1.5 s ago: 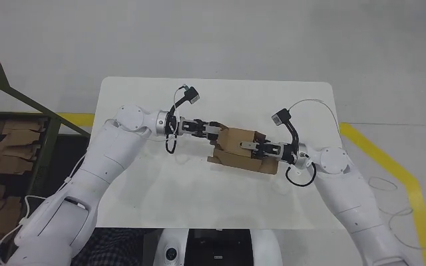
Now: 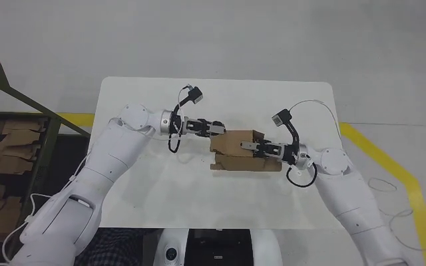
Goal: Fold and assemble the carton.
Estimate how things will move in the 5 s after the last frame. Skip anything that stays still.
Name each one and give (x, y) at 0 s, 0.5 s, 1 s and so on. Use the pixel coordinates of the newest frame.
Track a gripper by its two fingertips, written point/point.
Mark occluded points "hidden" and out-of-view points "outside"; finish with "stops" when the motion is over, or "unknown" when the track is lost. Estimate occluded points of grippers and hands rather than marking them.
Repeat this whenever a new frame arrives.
brown cardboard carton: (239, 151) (242, 148) (246, 144) (249, 139) (249, 136) (245, 139) (241, 141) (240, 140) (242, 139) (243, 137) (246, 133)
robot's left gripper: (223, 132)/(225, 131) (224, 131)/(227, 130) (223, 134)/(225, 130) (221, 132)/(222, 128) (221, 140)/(220, 138) (223, 141)/(222, 140) (224, 138)/(225, 135) (226, 131)/(227, 127) (226, 129)/(228, 125) (225, 132)/(225, 128) (224, 138)/(223, 134)
robot's right gripper: (241, 144)/(241, 144) (248, 135)/(248, 135) (247, 132)/(247, 133) (251, 126)/(251, 126) (252, 124)/(252, 124) (246, 129)/(246, 129) (243, 133)/(242, 133) (239, 137)/(239, 137) (237, 141)/(237, 141) (245, 130)/(245, 130) (248, 125)/(248, 125)

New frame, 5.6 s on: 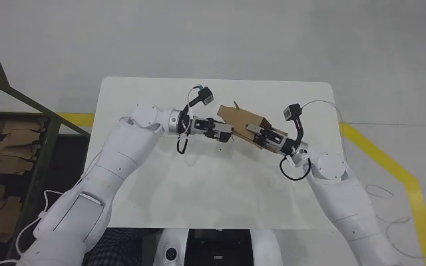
brown cardboard carton: (248, 127) (248, 130) (248, 133) (248, 134) (243, 138) (238, 140) (236, 141) (235, 143) (233, 144) (235, 139) (245, 124)
robot's left gripper: (230, 134)/(231, 129) (232, 132)/(233, 126) (212, 133)/(211, 128) (211, 134)/(211, 130) (206, 132)/(207, 124) (215, 142)/(211, 132) (217, 142)/(211, 133) (217, 141)/(211, 132) (218, 140)/(212, 130) (217, 138)/(210, 128) (216, 141)/(208, 133)
robot's right gripper: (246, 125)/(246, 126) (250, 122)/(250, 122) (250, 127)/(249, 127) (248, 128)/(248, 128) (244, 133)/(244, 133) (239, 135)/(239, 135) (235, 137)/(235, 138) (234, 141)/(234, 141) (233, 143)/(233, 143) (234, 139)/(234, 139) (249, 118)/(249, 118)

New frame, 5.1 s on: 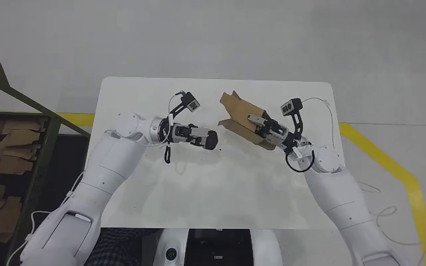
brown cardboard carton: (247, 121) (234, 129) (231, 137) (232, 138) (224, 150) (222, 154) (224, 145) (226, 144) (230, 141) (233, 142) (236, 144)
robot's left gripper: (217, 141)/(208, 133) (215, 135)/(205, 125) (216, 135)/(206, 126) (212, 132)/(200, 123) (203, 124)/(189, 115) (203, 124)/(188, 115) (210, 132)/(196, 122) (210, 130)/(197, 120) (206, 131)/(204, 127) (206, 131)/(209, 127) (207, 135)/(211, 130)
robot's right gripper: (248, 116)/(248, 116) (235, 128)/(235, 128) (231, 136)/(231, 136) (233, 136)/(233, 136) (225, 149)/(225, 149) (222, 153)/(222, 153) (225, 144)/(225, 144) (226, 143)/(226, 143) (231, 139)/(231, 139) (233, 140)/(233, 140) (236, 140)/(236, 140)

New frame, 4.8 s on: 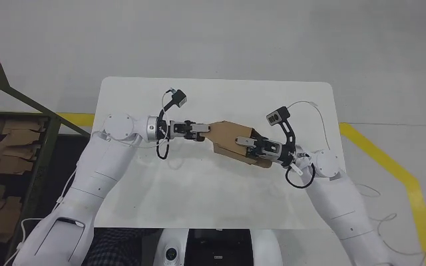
brown cardboard carton: (235, 143) (236, 144) (238, 146) (236, 147) (238, 147) (241, 147) (245, 145) (246, 143) (245, 143) (242, 146) (242, 146)
robot's left gripper: (205, 133)/(209, 128) (209, 136)/(213, 131) (215, 141)/(220, 138) (217, 141)/(223, 139) (218, 140)/(224, 139) (209, 132)/(211, 131) (203, 110)/(206, 135) (207, 116)/(212, 152) (207, 115)/(213, 151) (213, 114)/(219, 157) (214, 120)/(216, 164)
robot's right gripper: (236, 139)/(236, 139) (237, 140)/(237, 140) (240, 142)/(239, 142) (237, 144)/(237, 144) (235, 146)/(235, 147) (241, 143)/(241, 143) (246, 138)/(246, 139) (243, 135)/(243, 135) (242, 135)/(242, 135) (239, 141)/(238, 141) (238, 141)/(238, 141)

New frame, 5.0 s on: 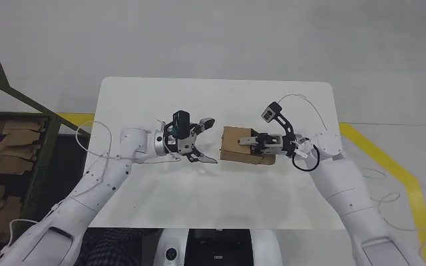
brown cardboard carton: (242, 146) (236, 150) (234, 150) (233, 150) (232, 149) (230, 148) (226, 146) (222, 136) (223, 141) (224, 142) (225, 144)
robot's left gripper: (214, 120)/(216, 164) (220, 124)/(221, 167) (224, 127)/(224, 169) (225, 129)/(225, 167) (229, 134)/(229, 162) (227, 134)/(228, 161) (220, 130)/(222, 157) (214, 122)/(218, 148) (217, 126)/(220, 154) (217, 127)/(220, 155) (218, 130)/(220, 158)
robot's right gripper: (238, 141)/(238, 141) (231, 148)/(231, 148) (228, 148)/(228, 148) (227, 148)/(227, 148) (227, 147)/(227, 147) (230, 142)/(228, 147) (246, 134)/(243, 139) (242, 153)/(241, 155) (237, 146)/(237, 149) (235, 143)/(235, 146) (245, 120)/(246, 124)

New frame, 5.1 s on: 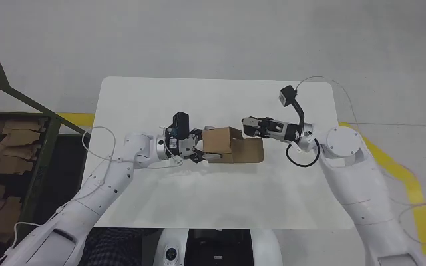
robot's left gripper: (218, 130)/(221, 158) (218, 129)/(221, 157) (216, 125)/(219, 153) (213, 123)/(217, 151) (215, 122)/(219, 150) (217, 124)/(221, 152) (216, 125)/(220, 152) (218, 127)/(222, 154) stops
robot's right gripper: (242, 120)/(244, 125) (231, 130)/(233, 134) (271, 119)/(271, 126) (253, 133)/(250, 140) (244, 137)/(241, 143) (242, 136)/(238, 142) (239, 137)/(238, 141) (237, 136)/(237, 140) (237, 133)/(237, 137) stops

